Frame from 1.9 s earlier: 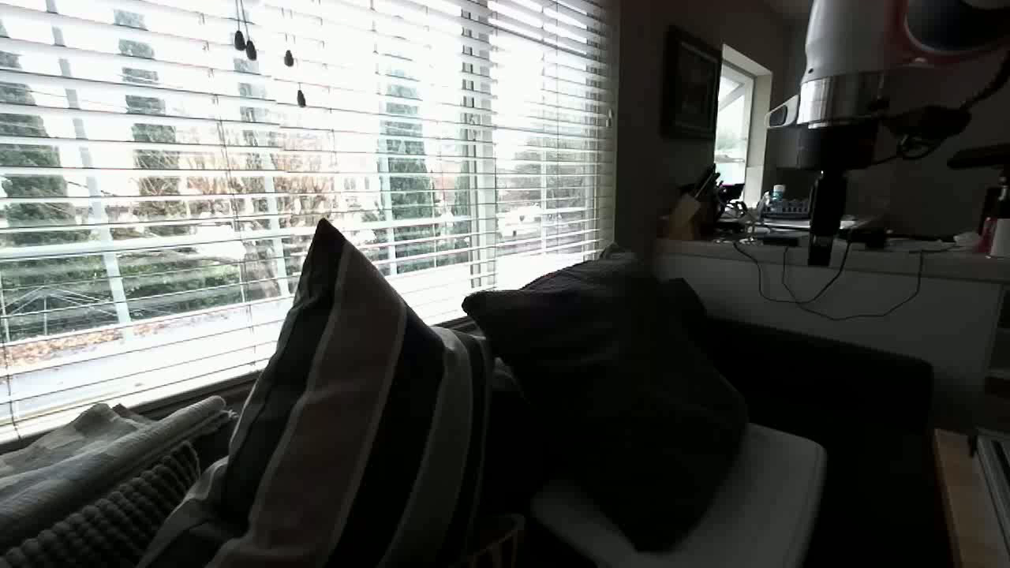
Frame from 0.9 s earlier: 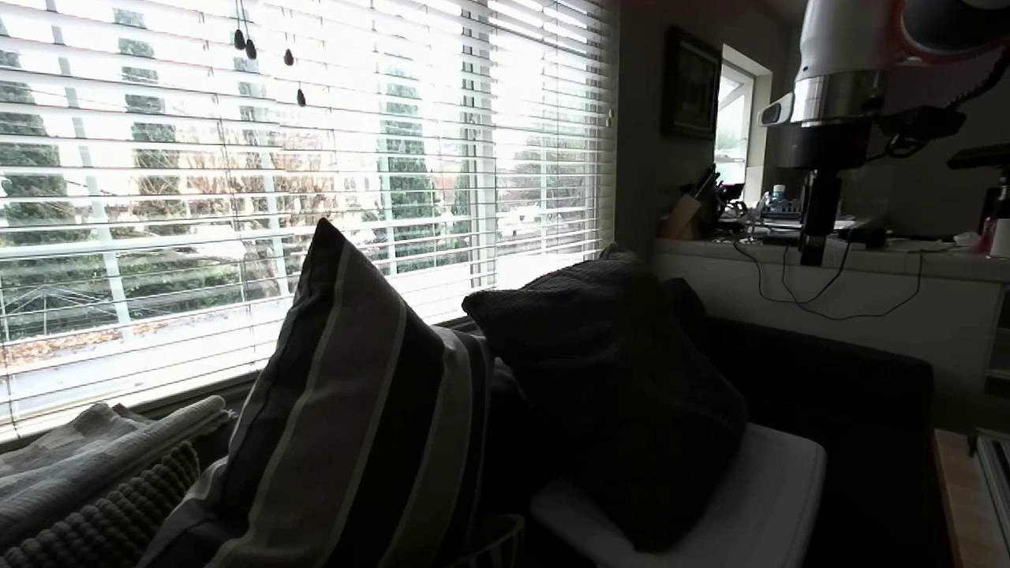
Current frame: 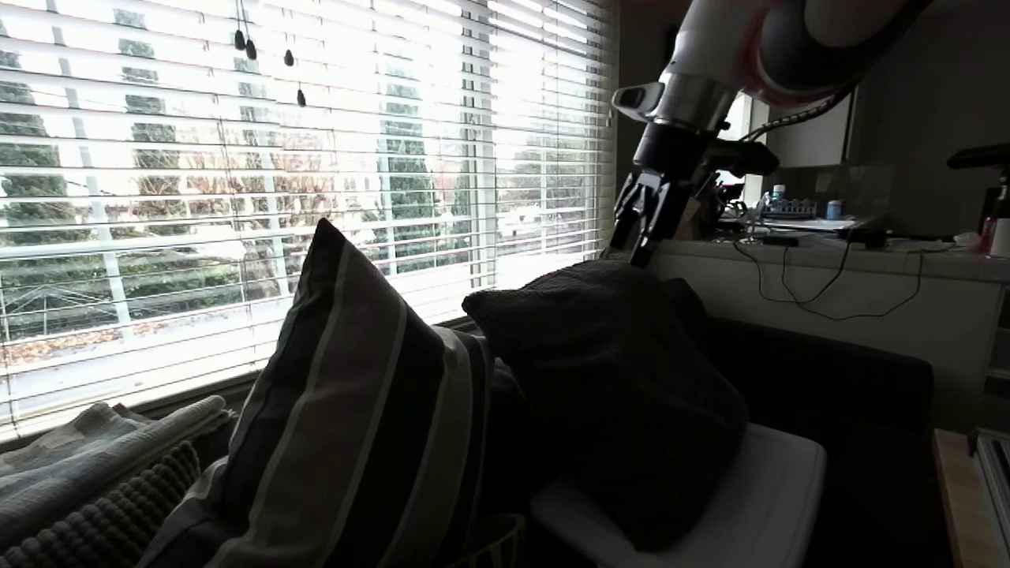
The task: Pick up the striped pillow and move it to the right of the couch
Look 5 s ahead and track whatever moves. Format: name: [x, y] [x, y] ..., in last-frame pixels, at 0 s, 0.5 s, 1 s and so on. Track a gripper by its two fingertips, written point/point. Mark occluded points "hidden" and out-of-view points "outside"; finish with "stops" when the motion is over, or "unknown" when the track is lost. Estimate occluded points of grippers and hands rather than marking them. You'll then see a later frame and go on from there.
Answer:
gripper: [616, 248]/[637, 266] [553, 249]/[578, 264] [515, 253]/[543, 266] [496, 264]/[522, 278] [495, 262]/[522, 276] [494, 263]/[520, 276] [476, 282]/[504, 297] [460, 300]/[493, 316] [443, 315]/[477, 332] [433, 326]/[469, 345] [427, 343]/[457, 359]

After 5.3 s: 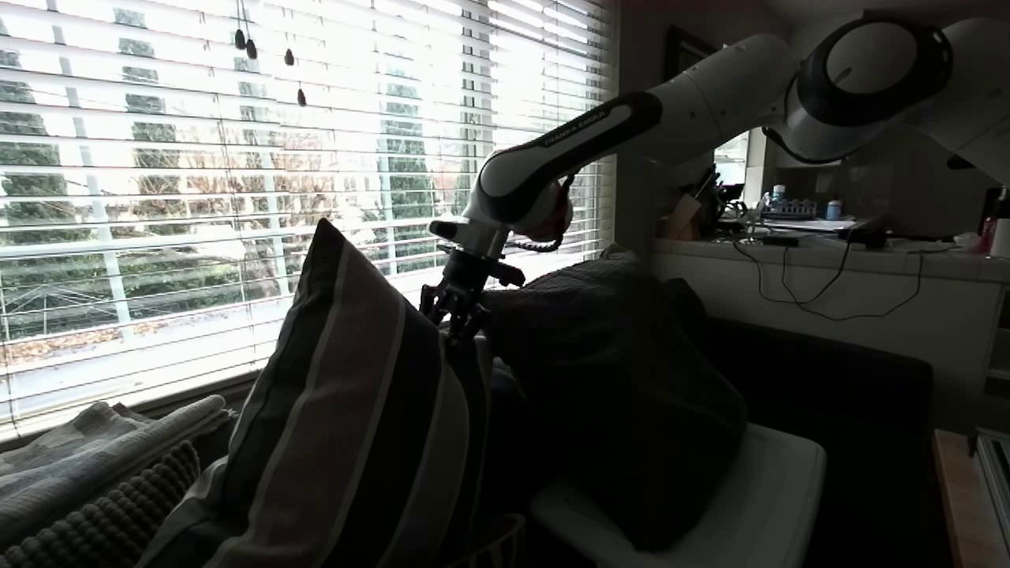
striped pillow: [344, 445] [338, 437] [331, 403] [335, 349] [354, 294] [441, 242] [557, 213] [644, 219] [716, 246] [727, 255] [722, 256]
gripper: [428, 348]/[447, 358] [427, 339]/[431, 341] [407, 287]/[410, 289] [395, 228]/[398, 230] [416, 165]/[420, 166] [479, 90]/[484, 89] [582, 89]/[586, 88] [681, 102]/[684, 100] [737, 142]/[740, 140] [739, 153]/[743, 152] [738, 152]/[741, 151]

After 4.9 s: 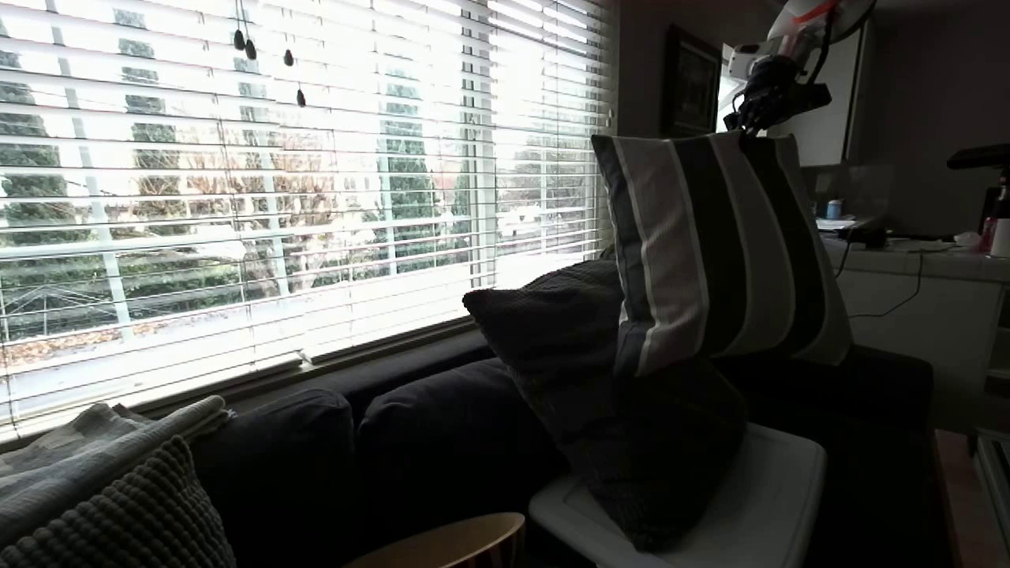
striped pillow: [720, 254] [737, 271] [753, 289] [755, 302] [757, 312] [772, 318] [771, 326] [760, 333] [747, 333] [745, 342] [753, 364]
gripper: [738, 152]/[742, 151] [741, 176]/[744, 175] [757, 195]/[760, 194] [769, 219]/[771, 218] [781, 236]/[784, 236] [791, 238]/[793, 238] [789, 242]/[792, 241] [775, 264]/[777, 264] [754, 270]/[756, 270] stops

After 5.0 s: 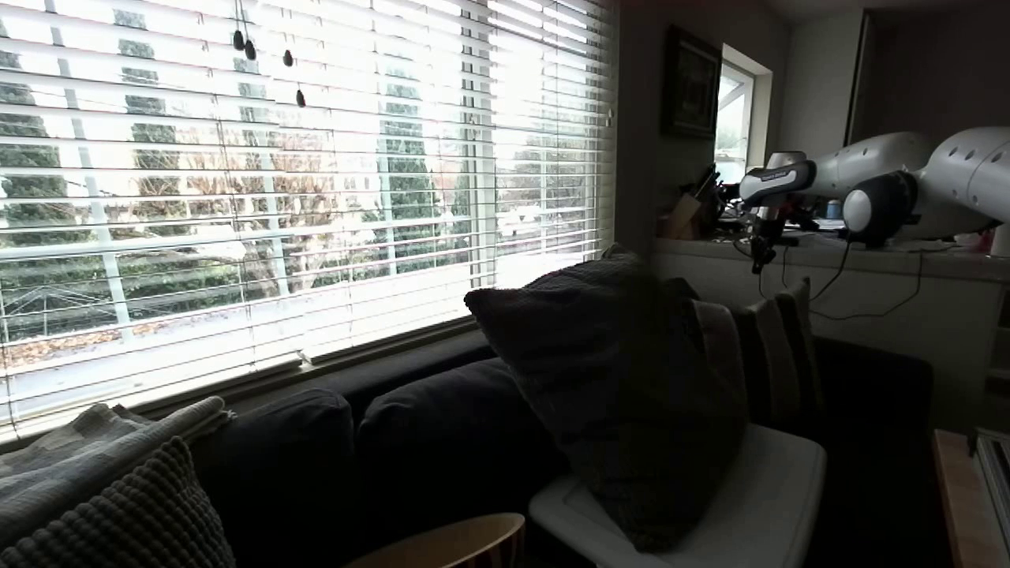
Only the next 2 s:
gripper: [759, 272]/[759, 273] [748, 266]/[752, 271] [757, 241]/[763, 243] [754, 216]/[745, 220] [749, 211]/[734, 218]

